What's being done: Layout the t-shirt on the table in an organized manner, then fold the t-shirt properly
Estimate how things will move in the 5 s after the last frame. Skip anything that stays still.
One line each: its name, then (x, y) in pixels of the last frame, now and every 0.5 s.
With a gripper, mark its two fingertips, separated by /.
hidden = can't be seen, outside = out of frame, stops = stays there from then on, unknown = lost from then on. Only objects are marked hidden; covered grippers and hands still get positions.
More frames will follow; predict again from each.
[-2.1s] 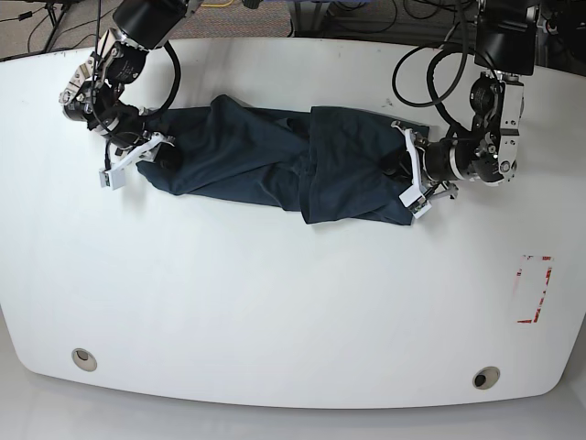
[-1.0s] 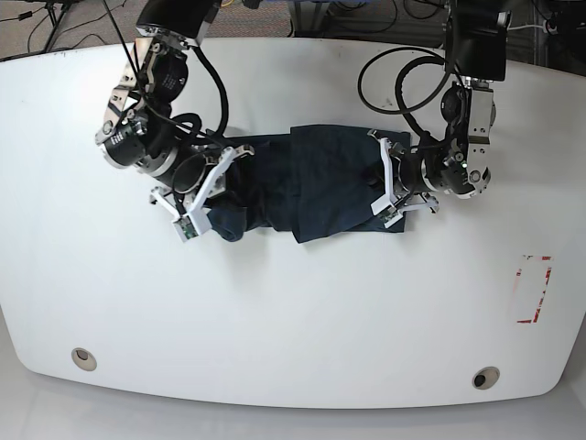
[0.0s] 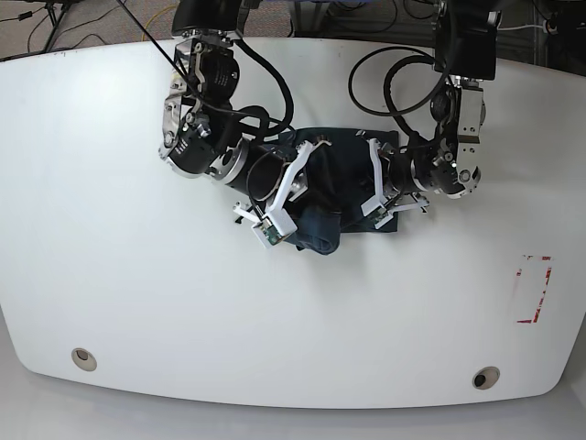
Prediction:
dark blue t-shirt: (334, 185) (335, 186) (336, 187) (343, 181) (362, 172) (367, 170) (365, 170) (366, 169) (370, 168) (371, 168) (361, 173)
robot's left gripper: (360, 173)/(358, 171) (359, 173)/(357, 170) (358, 172)/(355, 170) (367, 166)/(364, 164) (398, 161)/(396, 159) (404, 160)/(401, 158) (385, 166)/(382, 163) (402, 193)/(399, 191) (422, 160)/(419, 158) (428, 151)/(426, 150) (411, 159)/(409, 158)
robot's right gripper: (333, 215)/(329, 218) (353, 211)/(349, 215) (366, 210)/(363, 214) (366, 214)/(362, 217) (366, 214)/(362, 217) (365, 213)/(361, 217) (365, 214)/(361, 217) (366, 214)/(362, 217) (365, 214)/(361, 218) (366, 214)/(362, 217) (381, 205)/(370, 215)

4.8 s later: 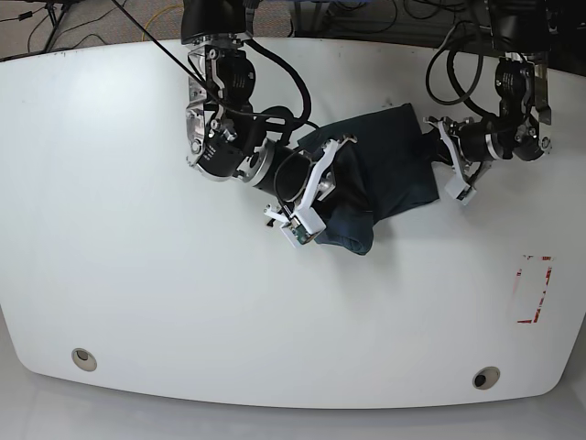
robot's left gripper: (415, 159)/(412, 157) (411, 159)/(409, 158) (412, 160)/(409, 158) (432, 176)/(428, 173) (518, 192)/(507, 188) (547, 178)/(536, 175) (545, 175)/(534, 172) (540, 174)/(529, 170) (509, 159)/(498, 156) (481, 162)/(470, 158) (479, 162)/(468, 158)
robot's right gripper: (366, 214)/(362, 217) (399, 195)/(377, 218) (396, 185)/(368, 217) (403, 169)/(380, 204) (411, 179)/(389, 214) (424, 174)/(394, 219) (410, 195)/(403, 206) (418, 211)/(416, 214) (425, 219)/(414, 234) (424, 172)/(402, 202) (407, 184)/(402, 190)

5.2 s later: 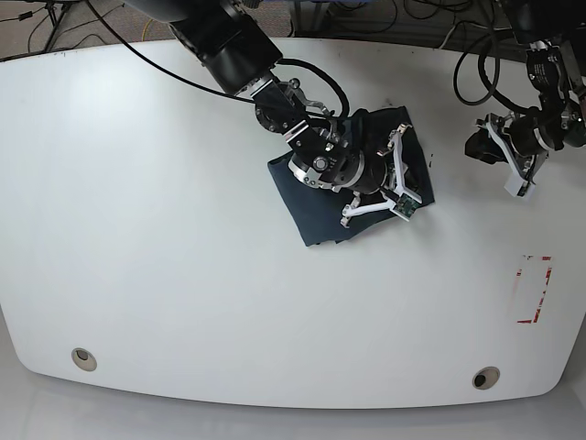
dark blue t-shirt: (353, 175) (355, 178) (357, 180) (368, 177) (371, 175) (371, 173) (368, 174) (363, 174) (361, 178) (361, 186) (362, 193)
robot's left gripper: (479, 162)/(468, 158) (479, 162)/(468, 158) (470, 160)/(459, 155) (469, 160)/(458, 155) (462, 164)/(451, 159) (453, 186)/(442, 178) (394, 181)/(383, 169) (392, 155)/(381, 144) (394, 170)/(385, 160) (409, 217)/(399, 206) (411, 238)/(400, 226)
robot's right gripper: (411, 191)/(408, 195) (422, 218)/(419, 222) (428, 223)/(425, 227) (450, 199)/(431, 219) (462, 207)/(426, 240) (415, 215)/(377, 244) (353, 234)/(340, 243) (334, 222)/(323, 230) (296, 197)/(285, 204) (291, 199)/(279, 206) (327, 234)/(314, 241)

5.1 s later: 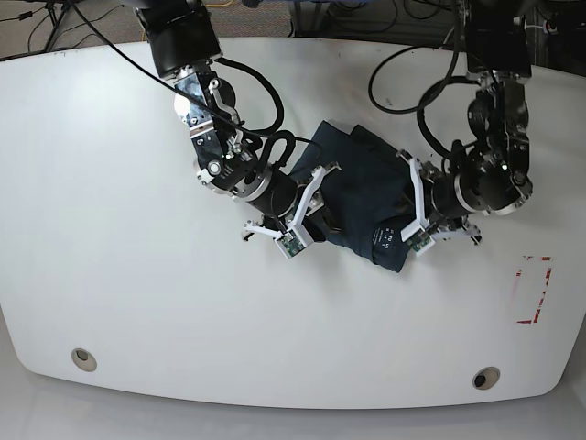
dark blue t-shirt: (362, 194) (364, 191) (339, 194) (347, 187) (354, 181) (354, 182) (352, 184) (352, 184) (352, 184) (363, 189) (416, 187)
robot's left gripper: (405, 221)/(394, 209) (380, 170)/(370, 159) (384, 187)/(374, 179) (408, 202)/(397, 194) (436, 218)/(424, 208) (447, 190)/(436, 180) (442, 183)/(431, 173) (363, 200)/(353, 188) (299, 237)/(285, 227) (300, 199)/(287, 191) (366, 204)/(353, 198)
robot's right gripper: (333, 233)/(321, 241) (324, 225)/(313, 231) (290, 196)/(279, 202) (322, 179)/(310, 186) (338, 230)/(325, 238) (319, 250)/(307, 255) (309, 265)/(298, 271) (285, 294)/(272, 301) (235, 271)/(221, 277) (204, 256)/(190, 261) (205, 249)/(192, 253)

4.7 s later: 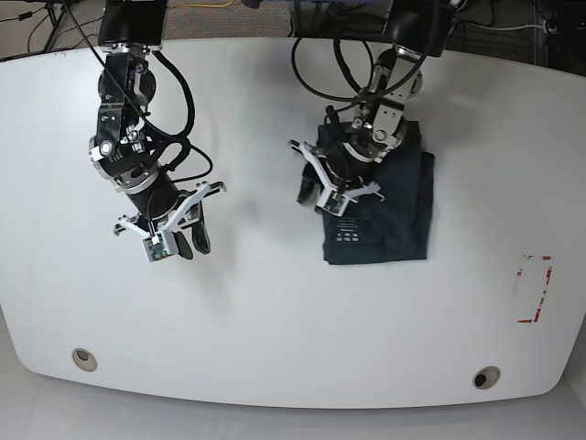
dark blue t-shirt: (375, 193) (443, 183) (537, 164) (562, 157) (584, 148) stops
robot's left gripper: (326, 209)/(313, 202) (396, 193)/(384, 187) (489, 177)/(477, 171) (532, 174)/(521, 168) (558, 174)/(547, 168) (551, 230)/(539, 223) outside (532, 225)/(516, 224) (452, 190)/(435, 188) (421, 73)/(404, 68) outside
robot's right gripper: (205, 253)/(191, 258) (206, 248)/(193, 253) (213, 236)/(199, 241) (227, 218)/(213, 223) (227, 215)/(213, 220) (228, 213)/(214, 218) (229, 212)/(215, 218) (238, 216)/(224, 222) (221, 165)/(207, 169) (224, 86)/(211, 90) (227, 10)/(213, 13)

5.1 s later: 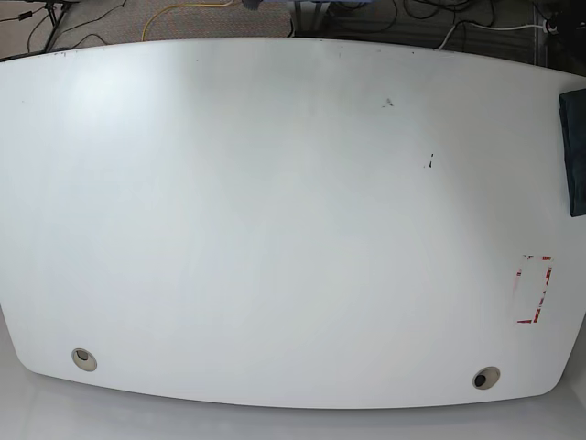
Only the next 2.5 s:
robot's left gripper: outside outside outside outside (427, 0)/outside (429, 2)/(417, 0)
robot's right gripper: outside outside outside outside outside (244, 6)/(234, 6)

